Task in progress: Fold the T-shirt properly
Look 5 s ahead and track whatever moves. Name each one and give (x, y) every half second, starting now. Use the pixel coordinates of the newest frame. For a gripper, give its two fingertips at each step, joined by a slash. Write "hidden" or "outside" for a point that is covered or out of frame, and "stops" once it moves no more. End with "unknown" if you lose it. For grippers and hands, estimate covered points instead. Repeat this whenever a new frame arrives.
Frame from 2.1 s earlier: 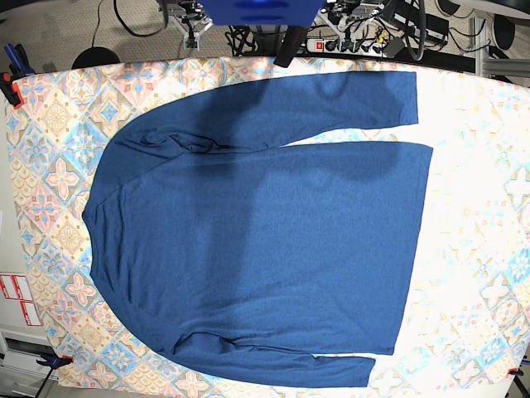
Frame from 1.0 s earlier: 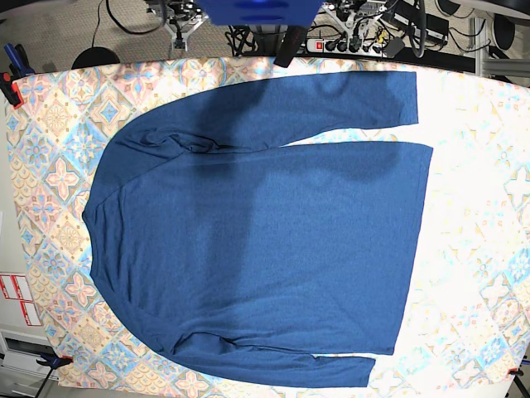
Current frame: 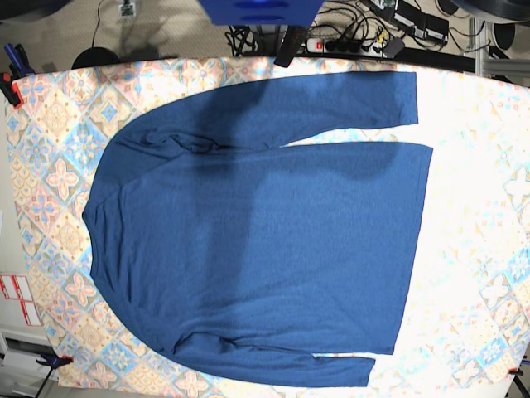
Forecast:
robot's left gripper: outside (378, 4)/(378, 3) (393, 57)/(387, 57) (431, 86)/(414, 91) (425, 82)/(410, 89) (404, 73)/(388, 79) (377, 73)/(360, 76) (379, 79)/(377, 79) (410, 81)/(409, 81) stops
robot's right gripper: outside (75, 21)/(75, 21) (84, 81)/(84, 81) (112, 94)/(106, 95) (113, 99)/(106, 100) (113, 99)/(106, 100) (112, 99)/(105, 100) (112, 101)/(105, 102) (123, 133)/(102, 134) (150, 158)/(132, 153) (145, 169)/(129, 161)

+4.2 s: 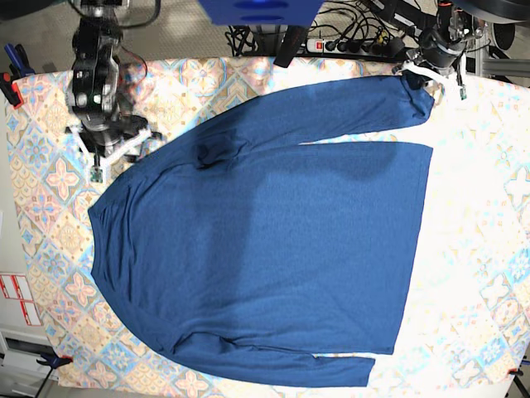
blue long-sleeved T-shirt: (262, 233) (258, 232) (255, 230) (251, 229) (247, 234) (244, 240) (243, 242) (243, 242) (243, 242) (243, 241) (246, 223)
robot's left gripper: (407, 81)/(406, 82) (407, 80)/(406, 81) (407, 80)/(405, 81) (406, 78)/(405, 79) (405, 72)/(404, 72) (410, 151)/(408, 151) (402, 165)/(401, 165) (410, 132)/(385, 137) (402, 133)/(379, 139) (382, 136)/(380, 137) (401, 99)/(400, 99)
robot's right gripper: (133, 147)/(113, 145) (152, 164)/(135, 158) (145, 170)/(129, 163) (105, 138)/(105, 138) (93, 119)/(93, 118) (91, 156)/(91, 156) (102, 162)/(101, 161) (105, 160)/(104, 160) (105, 160)/(104, 159) (105, 160)/(104, 159) (106, 128)/(106, 128)

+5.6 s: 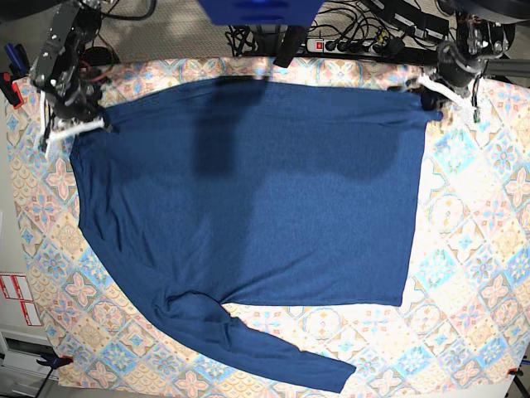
blue long-sleeved T-shirt: (248, 209) (248, 229) (248, 240) (248, 240) (248, 240) (248, 240) (248, 240) (248, 240) (248, 240) (248, 226) (248, 201)
robot's left gripper: (422, 97)/(421, 97) (421, 155)/(420, 156) (423, 186)/(422, 187) (421, 173)/(410, 178) (421, 150)/(398, 161) (411, 154)/(389, 167) (397, 162)/(396, 162) (397, 161)/(396, 161) (397, 161)/(396, 162) (402, 149)/(402, 149) (413, 127)/(412, 127)
robot's right gripper: (90, 118)/(89, 118) (97, 170)/(97, 170) (108, 178)/(108, 177) (109, 185)/(98, 176) (103, 173)/(89, 162) (102, 172)/(88, 162) (102, 172)/(88, 162) (95, 166)/(80, 150) (112, 177)/(101, 160) (113, 159)/(112, 158) (93, 126)/(93, 125)

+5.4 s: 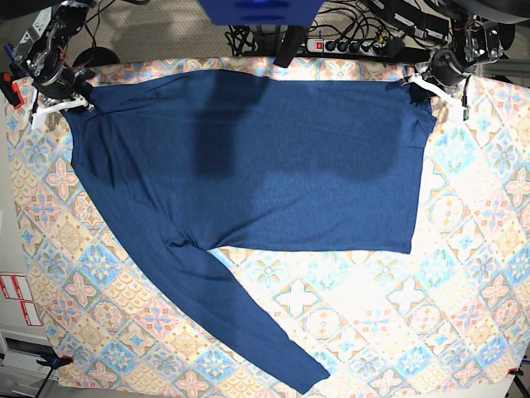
blue long-sleeved T-shirt: (248, 182) (248, 182) (248, 182) (248, 182) (248, 182) (248, 182) (248, 182) (246, 179) (245, 177) (244, 176) (241, 168)
robot's left gripper: (410, 94)/(409, 94) (412, 92)/(408, 92) (445, 92)/(419, 100) (447, 182)/(421, 192) (428, 227)/(401, 237) (411, 227)/(384, 237) (375, 217)/(374, 217) (393, 208)/(392, 208) (399, 192)/(398, 193) (396, 194)/(395, 195) (393, 188)/(392, 188)
robot's right gripper: (90, 103)/(89, 102) (91, 106)/(85, 101) (75, 113)/(63, 103) (87, 197)/(72, 190) (102, 210)/(83, 207) (101, 209)/(83, 207) (101, 210)/(83, 207) (129, 219)/(107, 220) (120, 217)/(99, 219) (113, 214)/(103, 214) (90, 205)/(89, 205)

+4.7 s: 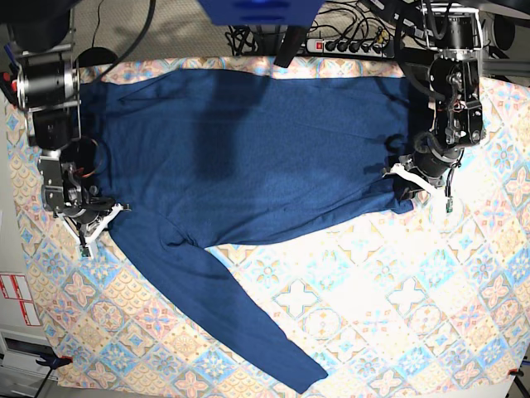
blue long-sleeved T-shirt: (244, 176) (238, 161) (235, 151) (234, 148) (234, 147) (234, 147) (234, 147) (234, 147) (234, 145) (239, 131) (240, 128)
robot's left gripper: (396, 193)/(395, 193) (404, 180)/(403, 180) (416, 162)/(415, 162) (423, 140)/(422, 140) (427, 135)/(406, 134) (437, 160)/(414, 166) (439, 157)/(419, 166) (439, 157)/(419, 166) (438, 156)/(418, 165) (438, 158)/(418, 166) (409, 148)/(384, 151)
robot's right gripper: (109, 216)/(108, 216) (88, 192)/(87, 192) (82, 151)/(81, 151) (77, 135)/(76, 135) (70, 128)/(58, 130) (111, 197)/(97, 200) (141, 216)/(128, 222) (143, 215)/(134, 219) (147, 203)/(147, 203) (181, 126)/(180, 126) (231, 81)/(231, 81)

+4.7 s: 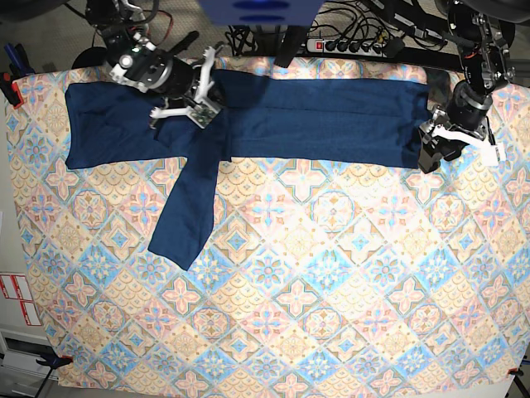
blue long-sleeved T-shirt: (240, 129) (241, 128) (241, 128) (241, 128) (241, 128) (241, 128) (241, 128) (241, 128) (243, 126) (246, 123) (248, 120)
robot's left gripper: (438, 158)/(418, 166) (394, 164)/(367, 163) (314, 218)/(287, 211) (239, 238)/(213, 234) (239, 236)/(213, 233) (232, 213)/(205, 207) (220, 206)/(195, 196) (201, 192)/(193, 189) (189, 203)/(188, 203) (243, 191)/(243, 191) (329, 168)/(329, 168)
robot's right gripper: (208, 97)/(207, 97) (219, 83)/(219, 84) (187, 103)/(187, 103) (182, 86)/(171, 99) (184, 88)/(171, 103) (180, 93)/(168, 106) stops

